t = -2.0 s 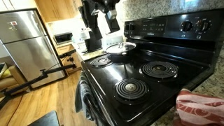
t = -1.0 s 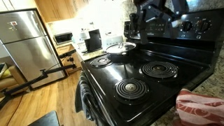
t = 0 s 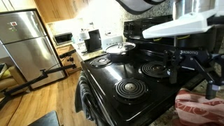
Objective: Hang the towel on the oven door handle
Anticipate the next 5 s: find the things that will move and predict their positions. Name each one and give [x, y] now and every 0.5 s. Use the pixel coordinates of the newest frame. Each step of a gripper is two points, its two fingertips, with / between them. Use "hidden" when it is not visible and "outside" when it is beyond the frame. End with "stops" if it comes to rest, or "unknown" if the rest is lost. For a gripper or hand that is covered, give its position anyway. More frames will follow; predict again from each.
red and white patterned towel: [203, 110] [203, 110] [203, 110] [203, 110] [203, 110] [202, 110] [201, 110] [199, 104] [194, 95] [178, 87] [149, 79]
gripper: [208, 98]/[174, 83] [204, 103]/[177, 86] [187, 99]/[173, 80] [204, 113]/[187, 90] [210, 119]/[193, 96] [215, 125]/[198, 102] [206, 113]/[199, 103] [194, 73]/[194, 73] [190, 56]/[190, 56] [177, 26]/[176, 26] outside

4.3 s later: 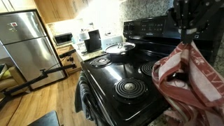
red and white patterned towel: [191, 90] [162, 82] [134, 75] [112, 69] [114, 71] [110, 74] [101, 79] [93, 83] [78, 86] [73, 88] [72, 89]
gripper: [186, 42]/[186, 42] [157, 5]/[157, 5] outside outside outside outside outside [61, 11]/[61, 12] [46, 26]/[46, 26] stops

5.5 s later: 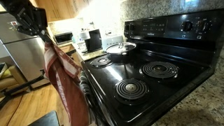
red and white patterned towel: [71, 90] [74, 98] [78, 104] [83, 106] [84, 106] [86, 106] [89, 105] [91, 106] stops
gripper: [48, 42]/[48, 42] [55, 63]/[55, 63] [65, 73]/[64, 73] [72, 74]/[72, 75] [72, 75]/[72, 75] [76, 74]/[76, 74] [91, 75]/[91, 75] [94, 79]/[94, 79] stops

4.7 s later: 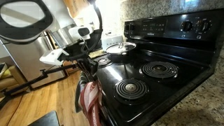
red and white patterned towel: [92, 106] [92, 108] [92, 110] [92, 109] [91, 102] [91, 95] [93, 99] [94, 104] [90, 106] [84, 108] [81, 109]
gripper: [95, 80]/[95, 80] [93, 84]/[93, 84] [93, 90]/[93, 90] [94, 88]/[94, 88] [89, 65]/[89, 65] [90, 54]/[90, 54] [94, 67]/[94, 67] [87, 80]/[87, 80] [78, 89]/[78, 89] [71, 88]/[71, 88] [67, 89]/[67, 89]

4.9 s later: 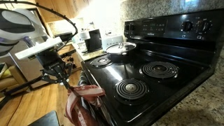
red and white patterned towel: [82, 108] [79, 110] [75, 110] [84, 108] [87, 108] [87, 108] [88, 109] [90, 111] [92, 112] stops
gripper: [68, 88]/[68, 88] [63, 91]/[63, 91] [59, 92]/[59, 92] [74, 82]/[73, 82] [78, 81]/[78, 81] [78, 81]/[78, 81] [83, 91]/[83, 91] [92, 93]/[92, 93] [97, 95]/[97, 95] [98, 96]/[98, 96] [93, 103]/[92, 103]

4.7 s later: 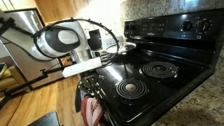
gripper: [97, 99]/[97, 99] [90, 105]/[89, 105] [93, 106]/[93, 106] [100, 108]/[100, 108] [101, 109]/[101, 109] [101, 109]/[101, 109] [101, 109]/[94, 114] [93, 97]/[79, 108] [84, 82]/[73, 95] [83, 68]/[73, 81] [90, 69]/[79, 81]

